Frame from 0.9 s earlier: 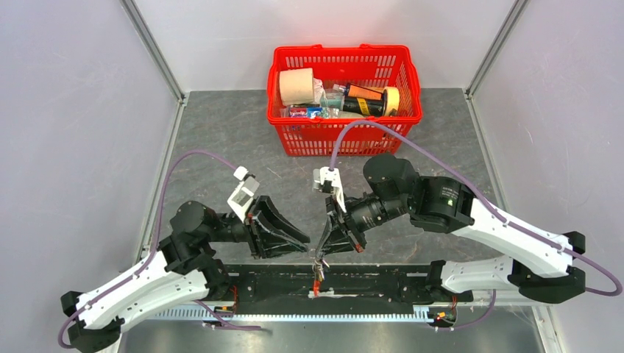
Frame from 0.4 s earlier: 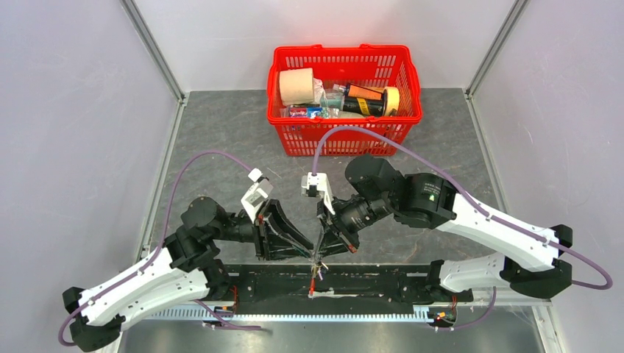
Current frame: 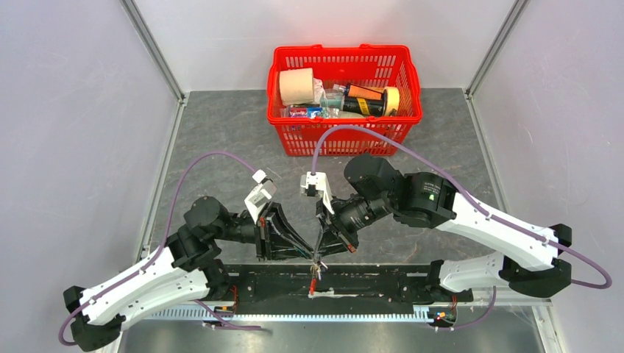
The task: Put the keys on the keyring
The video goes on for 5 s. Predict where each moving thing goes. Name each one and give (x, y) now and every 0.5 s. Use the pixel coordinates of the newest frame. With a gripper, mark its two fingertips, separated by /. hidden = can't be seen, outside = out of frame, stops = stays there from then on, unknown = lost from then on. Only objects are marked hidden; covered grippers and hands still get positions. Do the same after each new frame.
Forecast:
metal keyring with red handle: (315, 272) (313, 272) (310, 270) (308, 263) (306, 257) (299, 254) (293, 249) (300, 246) (306, 241) (300, 227) (309, 212)
key with blue tag: (319, 272) (317, 273) (315, 272) (313, 265) (313, 257) (306, 254) (296, 252) (303, 248) (310, 241) (299, 231) (311, 213)
key with yellow tag: (315, 269) (313, 268) (311, 266) (309, 257) (308, 251) (304, 247) (307, 249) (310, 250) (308, 244) (310, 236) (313, 224)
robot's left gripper: (313, 252)/(313, 254) (314, 254)/(314, 254) (309, 252)/(309, 252) (304, 240)/(304, 240) (304, 233)/(304, 233) (303, 228)/(303, 228) (301, 226)/(301, 226) (300, 224)/(300, 224) (301, 221)/(301, 221) (304, 201)/(304, 201) (305, 186)/(305, 186)
robot's right gripper: (314, 255)/(314, 255) (314, 257)/(314, 257) (316, 252)/(316, 242) (311, 243)/(311, 233) (309, 240)/(309, 232) (307, 234)/(307, 234) (302, 237)/(302, 237) (301, 239)/(301, 232) (312, 233)/(313, 221) (313, 228)/(317, 214) (308, 219)/(317, 207)

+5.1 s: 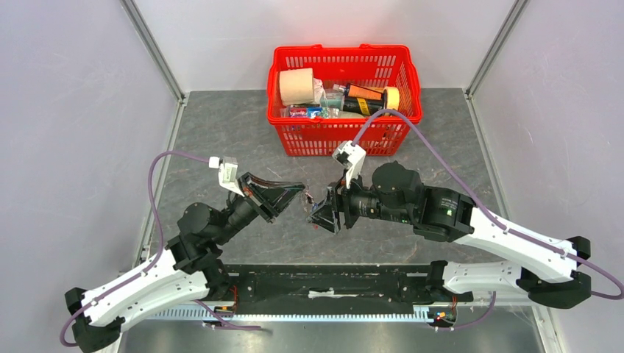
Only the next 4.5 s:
metal keyring with red handle: (311, 208) (305, 206) (305, 210) (317, 211) (327, 214) stops
key with blue tag: (315, 207) (313, 209) (310, 211) (319, 210) (330, 212) (335, 212) hidden (362, 211) stops
key with yellow tag: (312, 219) (300, 221) hidden hidden (314, 236) stops
robot's left gripper: (304, 183)/(304, 183) (301, 182)/(301, 182) (299, 183)/(299, 183) (295, 182)/(300, 185) (289, 185)/(295, 188) (287, 187)/(293, 189) (286, 187)/(293, 190) (279, 191)/(292, 194) (269, 182)/(288, 188) (257, 169)/(279, 179)
robot's right gripper: (307, 216)/(318, 205) (304, 208)/(312, 202) (311, 206)/(311, 206) (321, 208)/(321, 208) (337, 207)/(337, 207) (342, 205)/(342, 205) (348, 207)/(356, 212) (361, 187)/(382, 192) (374, 161)/(398, 164) (372, 148)/(398, 150)

